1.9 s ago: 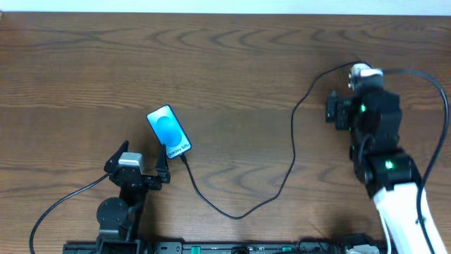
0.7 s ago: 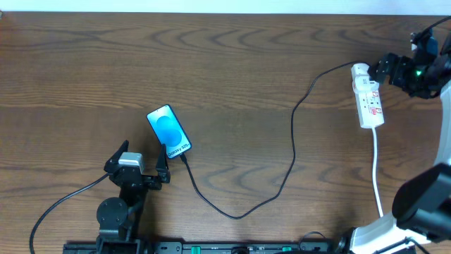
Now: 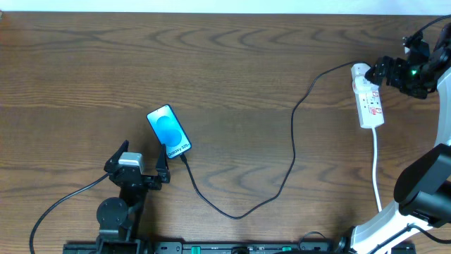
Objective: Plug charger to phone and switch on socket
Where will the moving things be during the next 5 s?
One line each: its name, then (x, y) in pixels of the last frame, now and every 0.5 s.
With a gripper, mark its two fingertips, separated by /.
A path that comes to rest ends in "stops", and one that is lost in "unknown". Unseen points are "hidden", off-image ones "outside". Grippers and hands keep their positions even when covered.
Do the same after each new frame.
robot's right gripper: (365, 75)/(395, 85) (365, 76)/(396, 82) (364, 78)/(395, 83) (353, 87)/(381, 93) (349, 90)/(375, 94) (350, 85)/(376, 89) (347, 86)/(373, 90) stops

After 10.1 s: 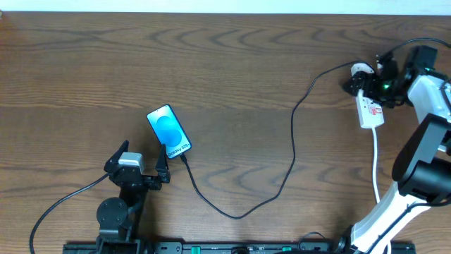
robot's right gripper: (340, 86)/(363, 96) (355, 77)/(385, 86) (381, 81)/(419, 94) (388, 91)/(429, 104) (388, 91)/(429, 104) (388, 92)/(429, 106) (371, 105)/(412, 115) (343, 131)/(379, 135) (335, 145)/(372, 148) (345, 143)/(384, 149) (340, 143)/(380, 147)

